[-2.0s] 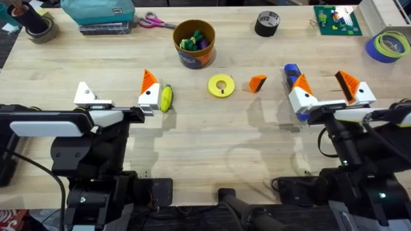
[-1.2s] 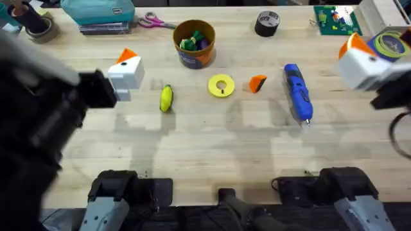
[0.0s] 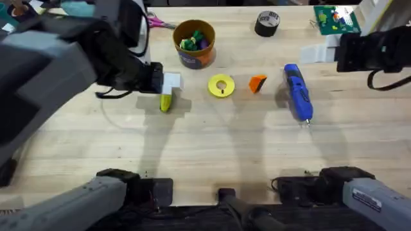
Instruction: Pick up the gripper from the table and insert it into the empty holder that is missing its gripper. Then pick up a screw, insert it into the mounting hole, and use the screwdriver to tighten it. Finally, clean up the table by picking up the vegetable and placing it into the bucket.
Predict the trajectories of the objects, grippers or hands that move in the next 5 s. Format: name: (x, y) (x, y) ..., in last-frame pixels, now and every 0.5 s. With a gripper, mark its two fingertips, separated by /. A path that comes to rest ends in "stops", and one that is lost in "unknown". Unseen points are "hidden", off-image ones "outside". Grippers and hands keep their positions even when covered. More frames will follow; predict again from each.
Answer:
yellow toy corn: (166, 98) (165, 99) (157, 99) stops
robot's left gripper: (142, 86)/(173, 86) (157, 96)/(173, 95) (166, 89)/(166, 89) (148, 57)/(148, 57) (124, 57)/(163, 54) (122, 24)/(164, 36) outside/(150, 7) (102, 5)/(154, 29) (138, 54)/(176, 72) (190, 90)/(211, 123) (199, 106)/(215, 141)
robot's right gripper: (303, 57)/(339, 56) (303, 57)/(339, 56) (303, 55)/(339, 54) (303, 55)/(339, 54) (302, 71)/(337, 70) (304, 113)/(340, 112) stops

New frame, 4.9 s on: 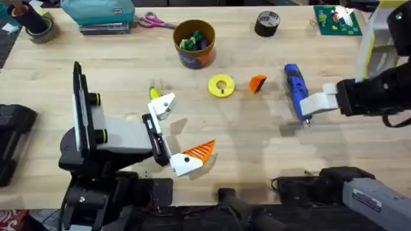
orange gripper finger: (258, 83) (258, 83) (258, 83) (258, 83) (258, 83) (258, 83) (258, 83) (256, 83) (253, 63) (249, 30) (235, 19)
robot's right gripper: (305, 113)/(340, 112) (305, 113)/(340, 112) (305, 113)/(340, 112) (297, 98)/(330, 97) (278, 66)/(310, 61) (250, 73)/(278, 67) (246, 83)/(270, 77) (257, 82)/(257, 82) (262, 74)/(262, 74) (262, 20)/(262, 20) (243, 21)/(243, 21)

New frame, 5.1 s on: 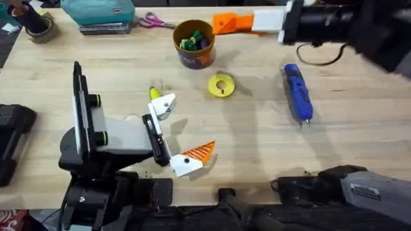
orange gripper finger: (229, 23) (214, 55) (205, 86) (202, 102) (198, 108) (194, 109) (190, 110) (188, 109) (186, 109) (184, 108) (181, 107)
robot's right gripper: (237, 26)/(237, 26) (225, 56)/(225, 56) (216, 85)/(216, 85) (214, 103)/(214, 103) (205, 108)/(205, 108) (202, 111)/(202, 111) (200, 109)/(200, 109) (200, 109)/(200, 109) (197, 108)/(197, 108) (194, 108)/(194, 108) (187, 105)/(187, 105)

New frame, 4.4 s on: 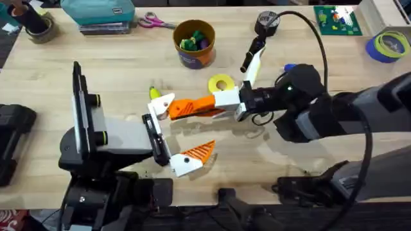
orange gripper finger: (185, 108) (182, 108) (179, 107) stops
robot's right gripper: (194, 108)/(194, 108) (189, 107)/(189, 107) (182, 104)/(182, 104) (181, 104)/(181, 104) (178, 99)/(182, 114) (185, 92)/(188, 108) (225, 62)/(221, 82) (259, 48)/(258, 66) (259, 53)/(281, 59) (237, 81)/(265, 69) (225, 96)/(253, 85)

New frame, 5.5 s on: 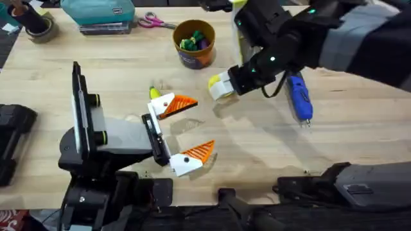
robot's right gripper: (219, 95)/(245, 85) (213, 94)/(237, 83) (217, 94)/(232, 86) (215, 95)/(227, 88) (218, 94)/(224, 91) (219, 93)/(223, 91) (221, 93)/(221, 93) (221, 92)/(221, 92) (223, 56)/(223, 56) (226, 34)/(226, 34) (185, 66)/(185, 66)

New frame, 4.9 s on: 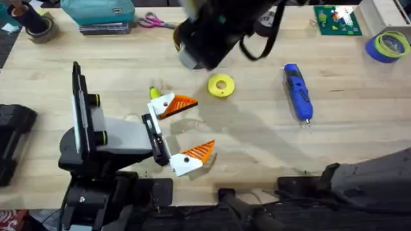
robot's right gripper: (192, 59)/(192, 59) (171, 84)/(171, 84) (167, 81)/(167, 81) (158, 95)/(158, 95) (158, 95)/(158, 95) (157, 96)/(157, 96) (161, 99)/(161, 99) (161, 101)/(161, 101) stops

